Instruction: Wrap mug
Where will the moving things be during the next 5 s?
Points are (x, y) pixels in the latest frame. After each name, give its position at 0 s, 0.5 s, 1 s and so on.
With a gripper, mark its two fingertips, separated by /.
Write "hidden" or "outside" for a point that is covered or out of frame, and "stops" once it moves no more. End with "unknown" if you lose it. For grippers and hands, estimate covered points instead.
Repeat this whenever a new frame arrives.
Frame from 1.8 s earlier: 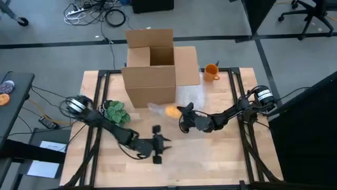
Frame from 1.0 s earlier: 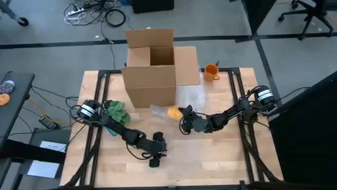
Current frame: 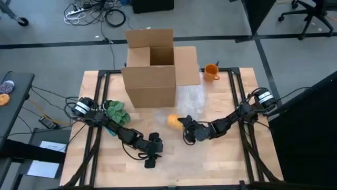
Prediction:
yellow mug: (175, 121) (175, 122) (175, 122) (174, 123) (173, 124) (166, 126) (165, 125) (165, 125) (164, 125) (164, 122) (168, 120)
left gripper: (162, 152)/(162, 157) (159, 150)/(158, 155) (156, 150)/(155, 154) (155, 150)/(154, 154) (154, 150)/(153, 155) (153, 148)/(152, 153) (152, 137)/(152, 141) (153, 129)/(154, 133) (157, 130)/(158, 134) (153, 134)/(154, 138) (156, 142)/(157, 146)
right gripper: (177, 119)/(180, 123) (181, 124)/(183, 127) (186, 124)/(185, 129) (193, 111)/(192, 118) (185, 118)/(186, 125) (177, 121)/(177, 128) (175, 122)/(176, 129) (172, 122)/(174, 129) (165, 122)/(168, 127) (167, 119)/(169, 125) (173, 119)/(174, 125)

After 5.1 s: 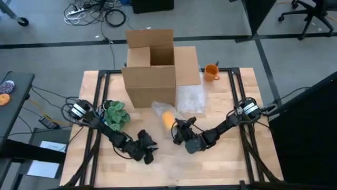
yellow mug: (169, 120) (168, 129) (167, 127) (166, 125) (164, 123) (164, 123) (165, 122) (166, 125) (165, 126) (162, 127) (160, 131)
clear bubble wrap sheet: (173, 139) (170, 141) (169, 140) (167, 139) (166, 138) (166, 138) (166, 137) (166, 138) (166, 139) (164, 139) (163, 140)
left gripper: (157, 144)/(158, 148) (146, 139)/(147, 143) (146, 141)/(147, 145) (146, 143)/(147, 148) (145, 146)/(147, 150) (155, 132)/(157, 137) (163, 124)/(165, 128) (163, 127)/(165, 131) (160, 132)/(162, 136) (155, 135)/(157, 140) (147, 140)/(149, 146)
right gripper: (175, 119)/(175, 125) (173, 128)/(175, 132) (171, 126)/(174, 130) (170, 123)/(173, 128) (168, 121)/(171, 126) (167, 121)/(171, 126) (166, 126)/(169, 129) (172, 126)/(171, 131) (176, 123)/(174, 131) (170, 130)/(169, 138) (167, 134)/(168, 142)

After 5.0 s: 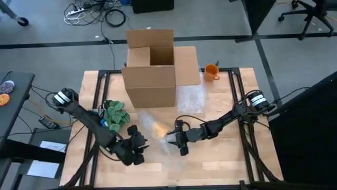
yellow mug: (160, 131) (161, 132) (162, 135) (161, 137) (161, 139) (159, 140) (158, 142) (156, 146) (159, 146) (157, 143) (157, 141)
clear bubble wrap sheet: (163, 140) (164, 141) (165, 144) (165, 144) (164, 145) (162, 145) (161, 145) (160, 147) (162, 148) (161, 146) (161, 144)
left gripper: (147, 140)/(149, 146) (155, 122)/(157, 127) (155, 134)/(156, 139) (155, 139)/(157, 144) (158, 145)/(159, 149) (162, 145)/(164, 149) (160, 145)/(161, 151) (153, 139)/(154, 146) (159, 154)/(160, 160) (156, 151)/(156, 157) (150, 142)/(152, 148)
right gripper: (167, 134)/(168, 142) (168, 137)/(170, 145) (173, 140)/(174, 148) (174, 142)/(174, 150) (171, 140)/(172, 148) (166, 136)/(168, 144) (164, 135)/(165, 143) (163, 134)/(165, 141) (164, 136)/(165, 143) (168, 136)/(170, 143) (169, 132)/(171, 139)

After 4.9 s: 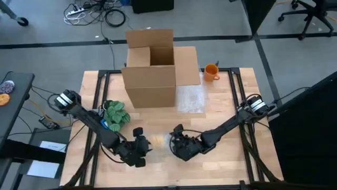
yellow mug: (157, 141) (156, 138) (155, 139) (154, 140) (154, 141) (154, 142) (157, 138) (166, 144) (164, 144) (159, 140) (159, 134)
clear bubble wrap sheet: (161, 145) (160, 142) (160, 143) (162, 145) (164, 147) (165, 148) (164, 146) (167, 149) (162, 148) (155, 146) (156, 143)
left gripper: (151, 144)/(153, 149) (147, 135)/(149, 140) (148, 130)/(150, 135) (148, 129)/(150, 135) (148, 128)/(150, 134) (141, 127)/(143, 133) (149, 140)/(151, 146) (140, 141)/(141, 146) (139, 142)/(143, 147) (141, 145)/(149, 149) (150, 141)/(154, 146)
right gripper: (169, 134)/(172, 140) (167, 127)/(171, 134) (167, 134)/(171, 139) (162, 136)/(166, 140) (158, 138)/(162, 140) (156, 137)/(160, 140) (159, 131)/(163, 136) (166, 136)/(170, 142) (166, 134)/(173, 140) (165, 130)/(174, 136) (170, 128)/(175, 134)

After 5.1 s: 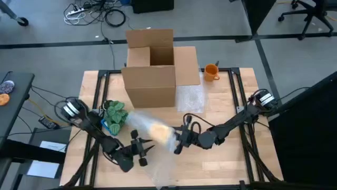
yellow mug: (160, 132) (162, 133) (165, 133) (163, 134) (163, 136) (164, 138) (165, 137) (165, 137) (164, 138) stops
clear bubble wrap sheet: (156, 142) (160, 142) (164, 142) stops
left gripper: (153, 140)/(155, 145) (152, 144)/(154, 150) (152, 149)/(153, 154) (151, 159)/(150, 165) (159, 138)/(160, 143) (160, 141)/(161, 146) (159, 142)/(160, 147) (160, 144)/(161, 148) (161, 146)/(162, 150) stops
right gripper: (172, 127)/(175, 134) (171, 127)/(175, 133) (171, 127)/(174, 132) (165, 130)/(168, 134) (163, 136)/(166, 138) (167, 147)/(169, 149) (170, 145)/(172, 150) (175, 139)/(178, 146) (175, 133)/(178, 143) (169, 131)/(170, 141) (166, 133)/(168, 142)

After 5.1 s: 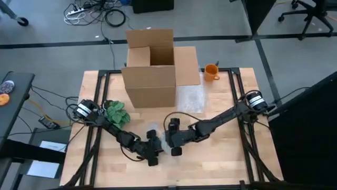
yellow mug: (162, 139) (166, 137) (170, 135) (169, 134) (171, 132) (176, 132) (180, 132) (181, 131) (181, 130) stops
clear bubble wrap sheet: (164, 144) (167, 140) (170, 136) (169, 135) (172, 134) (176, 134) (181, 133) (182, 132) (181, 131) stops
left gripper: (163, 146)/(164, 150) (164, 144)/(165, 149) (165, 142)/(166, 148) (157, 138)/(158, 143) (164, 136)/(165, 140) (166, 129)/(167, 134) (168, 121)/(170, 127) (173, 122)/(176, 128) (176, 127)/(178, 134) (177, 123)/(178, 129) (177, 119)/(179, 125)
right gripper: (165, 133)/(167, 142) (165, 130)/(167, 140) (165, 128)/(167, 137) (165, 127)/(167, 136) (166, 126)/(168, 135) (171, 126)/(173, 135) (175, 126)/(177, 135) (175, 126)/(177, 135) (175, 125)/(177, 134) (177, 124)/(179, 133) (180, 123)/(181, 132)

